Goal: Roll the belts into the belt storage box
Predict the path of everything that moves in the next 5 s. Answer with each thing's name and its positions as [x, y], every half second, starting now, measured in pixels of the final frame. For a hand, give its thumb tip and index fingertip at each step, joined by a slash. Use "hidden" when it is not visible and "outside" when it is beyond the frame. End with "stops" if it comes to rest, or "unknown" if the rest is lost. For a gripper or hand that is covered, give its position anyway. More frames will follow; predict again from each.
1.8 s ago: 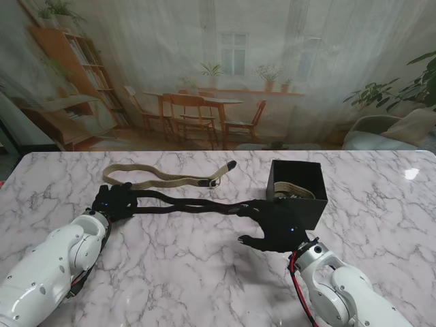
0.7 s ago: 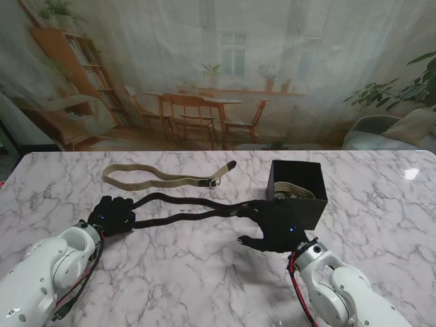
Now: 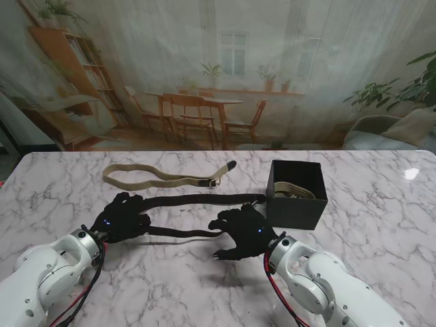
dark brown belt: [189, 215] [191, 217] [191, 219] [192, 221] [198, 229] [201, 230] [200, 229] [201, 228] [192, 229] [188, 231] [189, 236]
left hand: [146, 230]/[149, 219] [153, 232]/[156, 222] [154, 234]/[157, 224] [142, 234]/[147, 215] [134, 242]/[137, 232] [151, 225]/[142, 206] [138, 250]/[163, 231] [147, 249]/[161, 240] [138, 239]/[144, 220] [120, 236]/[124, 214] [112, 244]/[114, 229]
right hand: [214, 255]/[209, 227] [193, 267]/[195, 236] [198, 253]/[193, 242] [204, 248]/[198, 240] [223, 259]/[219, 250] [230, 260]/[225, 251] [228, 258]/[223, 249] [230, 255]/[226, 246] [237, 257]/[232, 247] [249, 257]/[245, 248] [265, 263]/[260, 252]

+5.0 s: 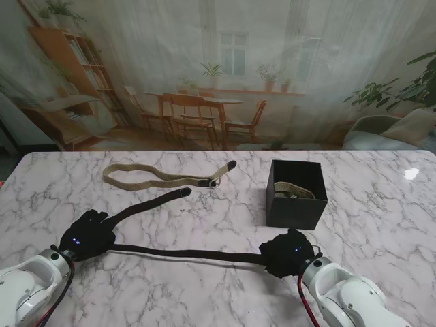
left hand: [112, 244]/[114, 229] [110, 244]/[112, 228] [109, 249]/[119, 226] [119, 237]/[123, 203] [141, 228]/[144, 199] [153, 229]/[159, 205] [155, 230]/[161, 207] stops
right hand: [265, 263]/[260, 252] [281, 264]/[271, 247] [280, 260]/[278, 241] [291, 266]/[292, 235] [296, 274]/[299, 240] [297, 267]/[296, 247] [295, 252]/[284, 238] [295, 252]/[275, 230] [290, 262]/[278, 238] [284, 273]/[283, 251] [298, 275]/[284, 250]

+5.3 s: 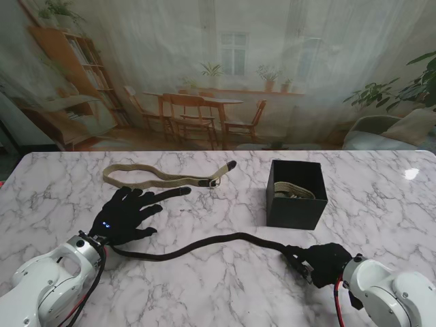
dark brown belt: [194, 234] [195, 234] [195, 234] [195, 234] [197, 235] [199, 237] [200, 236] [203, 235] [208, 235] [215, 236] [218, 238]
right hand: [307, 274]/[284, 251] [307, 270]/[285, 258] [306, 268]/[286, 258] [305, 266]/[287, 259] [297, 267]/[286, 251] [287, 267]/[283, 247] [285, 261]/[274, 243] [285, 257]/[268, 238] [287, 258]/[273, 243] [289, 267]/[281, 252] [298, 276]/[282, 258]

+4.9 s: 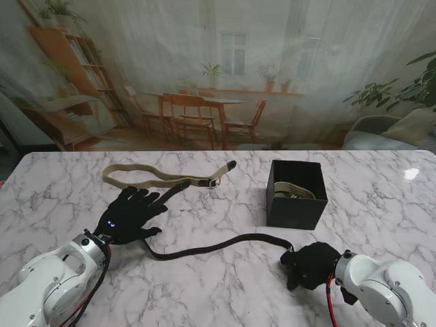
dark brown belt: [218, 238] [218, 237] [216, 239] [224, 243] [226, 242] [228, 242] [231, 244] [230, 245] [230, 247] [233, 245] [236, 241]
right hand: [298, 279]/[281, 260] [295, 270]/[282, 255] [288, 274]/[278, 258] [281, 267]/[277, 251] [282, 263]/[272, 250] [284, 268]/[271, 255] [290, 276]/[276, 258] [297, 273]/[277, 258] [287, 270]/[276, 257] [283, 267]/[274, 251] [280, 263]/[269, 246]

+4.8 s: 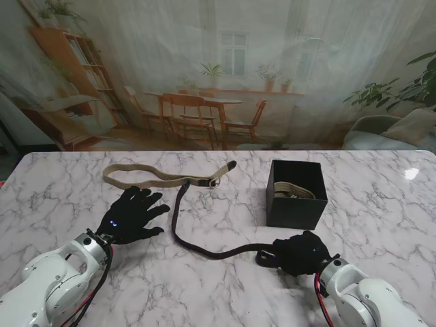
dark brown belt: [235, 242] [238, 238] [241, 238] [247, 241] [249, 239] [250, 241] [248, 243] [248, 242] [250, 240] [252, 238] [258, 237]
right hand: [281, 264]/[273, 247] [278, 260]/[262, 244] [278, 262]/[266, 247] [285, 282]/[272, 254] [289, 269]/[273, 252] [288, 267]/[273, 255] [286, 269]/[271, 254] [283, 269]/[272, 256] [280, 267]/[271, 252] [278, 266]/[265, 248] [282, 267]/[257, 246]

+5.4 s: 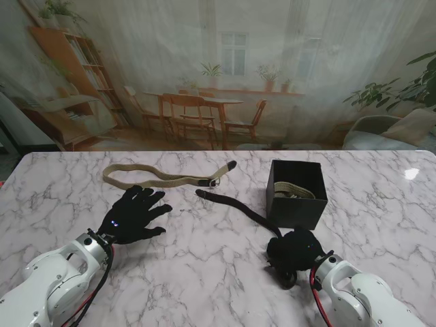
dark brown belt: [264, 242] [267, 249] [268, 247] [267, 252] [264, 255] [262, 254] [258, 255] [254, 256] [251, 259] stops
left hand: [166, 230]/[172, 208] [166, 230]/[172, 208] [166, 230]/[172, 208] [166, 230]/[172, 208] [166, 230]/[172, 208] [166, 230]/[172, 208] [179, 238]/[188, 215] [204, 240]/[221, 213] [215, 243]/[234, 219] [208, 238]/[220, 223] [200, 234]/[206, 227]
right hand: [284, 270]/[268, 254] [289, 279]/[269, 259] [298, 272]/[273, 254] [288, 276]/[274, 258] [282, 274]/[273, 256] [278, 271]/[271, 252] [272, 272]/[264, 253] [267, 273]/[259, 255] stops

